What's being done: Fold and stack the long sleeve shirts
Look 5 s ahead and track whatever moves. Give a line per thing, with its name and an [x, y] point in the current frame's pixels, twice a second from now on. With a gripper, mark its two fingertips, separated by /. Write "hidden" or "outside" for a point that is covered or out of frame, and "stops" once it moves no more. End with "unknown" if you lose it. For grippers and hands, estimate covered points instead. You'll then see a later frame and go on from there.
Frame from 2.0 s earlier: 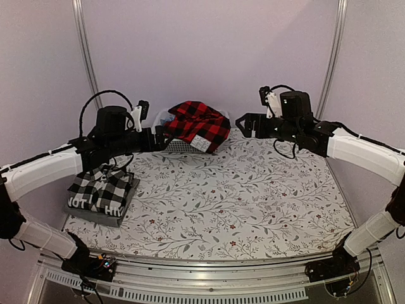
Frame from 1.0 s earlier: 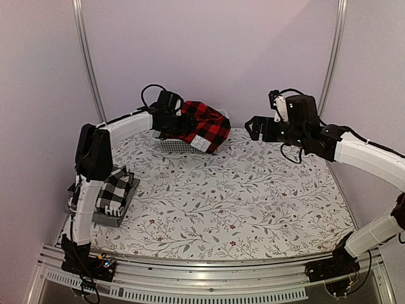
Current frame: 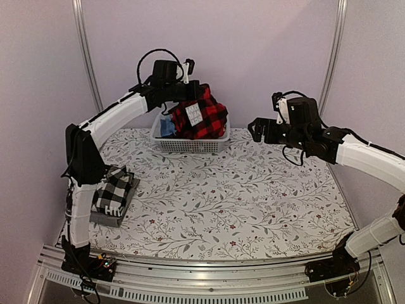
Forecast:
red and black plaid shirt: [201, 117] [209, 123] [212, 179] [209, 195] [209, 196] [209, 196] [210, 195] [215, 182] [225, 147] [221, 153] [258, 177]
robot's left gripper: [204, 91]/[204, 91] [214, 56]/[214, 56] [214, 118]/[214, 118] [209, 169]/[218, 174] [166, 168]/[177, 167] [157, 182]/[169, 179] [163, 189]/[171, 187] [165, 177]/[165, 177] [152, 92]/[152, 92] [154, 119]/[154, 119] [154, 145]/[154, 145]
robot's right gripper: [249, 127]/[272, 129] [252, 114]/[276, 116] [252, 118]/[276, 118] [238, 155]/[260, 150] [203, 157]/[226, 150] [190, 163]/[210, 156] [198, 161]/[199, 161] [220, 136]/[220, 136] [273, 78]/[273, 78] [280, 121]/[281, 121] [283, 142]/[302, 147]

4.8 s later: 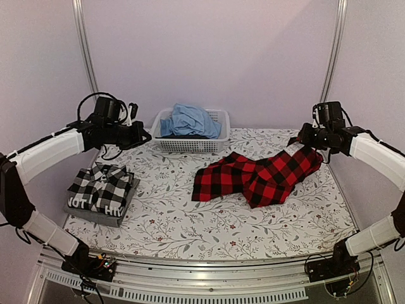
red and black plaid shirt: [259, 177] [254, 178] [252, 178] [251, 178] [230, 157] [220, 167] [223, 179] [242, 193] [256, 203] stops
robot's left gripper: [151, 138]/[151, 138] [156, 143]/[156, 143] [186, 173]/[193, 172] [205, 184]/[205, 184] [156, 134]/[156, 134] [145, 124]/[145, 124] [155, 126]/[155, 126] [207, 150]/[216, 150] [165, 148]/[177, 144] [177, 156]/[189, 154] [180, 158]/[192, 156]
robot's right gripper: [297, 135]/[306, 138] [266, 171]/[290, 173] [250, 182]/[268, 180] [287, 180]/[287, 180] [312, 157]/[312, 157] [313, 162]/[313, 162] [318, 116]/[318, 116] [268, 64]/[268, 64] [216, 148]/[236, 149] [257, 194]/[272, 191] [262, 201]/[279, 199]

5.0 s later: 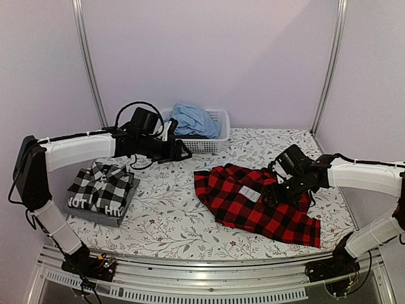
red and black plaid shirt: [256, 203] [256, 203] [256, 203] [256, 203] [256, 203] [256, 203] [256, 203] [256, 203] [256, 203] [251, 197] [250, 196]
robot's left gripper: [180, 158]/[192, 156] [179, 158]/[191, 156] [178, 164]/[190, 162] [178, 163]/[190, 162] [178, 163]/[190, 161] [179, 163]/[190, 161] [183, 167]/[192, 165] [183, 168]/[192, 166] [183, 167]/[191, 165] [184, 170]/[193, 170] [189, 170]/[198, 171]
robot's right gripper: [262, 201]/[279, 199] [264, 203]/[271, 202] [260, 201]/[269, 200] [259, 196]/[275, 196] [260, 201]/[271, 200] [265, 201]/[266, 201] [250, 185]/[254, 184] [261, 199]/[274, 198] [267, 202]/[267, 202] [239, 181]/[239, 181] [190, 156]/[190, 156]

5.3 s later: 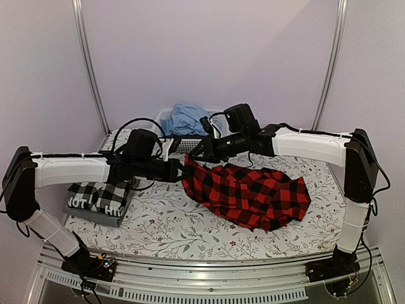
red and black plaid shirt: [250, 195] [243, 195] [235, 196] [235, 196] [234, 195] [232, 195] [231, 194] [230, 193] [229, 174] [224, 174] [224, 174]
robot's left gripper: [190, 174]/[190, 174] [152, 189]/[152, 189] [149, 189]/[149, 189] [150, 187]/[150, 187] [147, 183]/[147, 183] [146, 179]/[146, 179] [146, 179]/[146, 179] [140, 178]/[140, 178] [142, 167]/[142, 167] stops
robot's right gripper: [189, 157]/[192, 159] [226, 169]/[240, 168] [227, 186]/[243, 182] [222, 202]/[235, 197] [242, 190]/[242, 190] [218, 193]/[227, 190] [217, 204]/[219, 203] [265, 166]/[265, 166] [273, 124]/[273, 124] [262, 141]/[280, 137] [275, 183]/[292, 182]

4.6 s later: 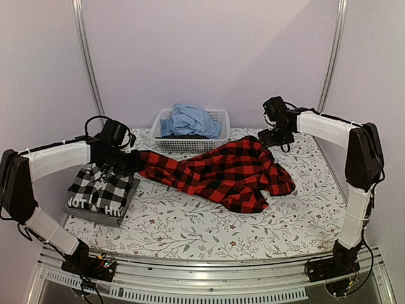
red and black plaid shirt: [224, 174] [224, 174] [223, 174] [220, 175] [220, 177] [219, 179] [219, 180] [219, 180] [219, 180] [225, 181] [231, 183]
robot's left gripper: [142, 168]/[142, 168] [142, 169]/[142, 169] [141, 170]/[141, 170] [134, 170]/[134, 170] [130, 168]/[130, 168] [131, 161]/[139, 160] [175, 169]/[185, 171] [238, 195]/[248, 202] [249, 211]/[260, 221] [248, 215]/[248, 215] [218, 187]/[218, 187]
robot's right gripper: [262, 144]/[281, 140] [275, 186]/[293, 185] [278, 181]/[283, 181] [281, 148]/[281, 148] [303, 150]/[304, 150] [284, 154]/[301, 155] [265, 188]/[282, 187] [269, 186]/[289, 192] [269, 182]/[280, 188] [273, 181]/[273, 181] [286, 149]/[286, 149]

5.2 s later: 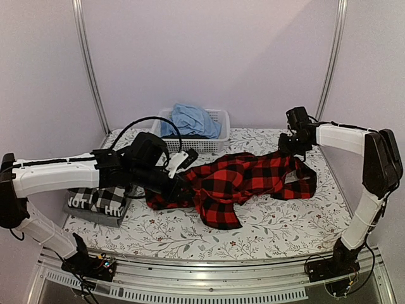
red and black plaid shirt: [231, 184] [229, 183] [228, 183] [228, 183] [228, 183] [228, 183] [228, 183] [228, 183] [228, 183] [231, 186] [232, 204]
robot's left gripper: [195, 194]/[195, 194] [170, 185]/[170, 185] [171, 190]/[171, 190] [168, 190]/[168, 190] [169, 190]/[169, 190] [170, 191]/[170, 191] [171, 185]/[171, 185] [170, 184]/[170, 184] [168, 180]/[168, 180] [174, 184]/[174, 184] [172, 223]/[173, 223]
robot's right gripper: [284, 149]/[284, 149] [281, 154]/[281, 154] [267, 154]/[283, 154] [248, 174]/[265, 175] [248, 186]/[260, 190] [261, 196]/[261, 196] [253, 186]/[264, 190] [255, 192]/[255, 192] [287, 158]/[287, 158] [307, 146]/[307, 146] [299, 195]/[299, 195]

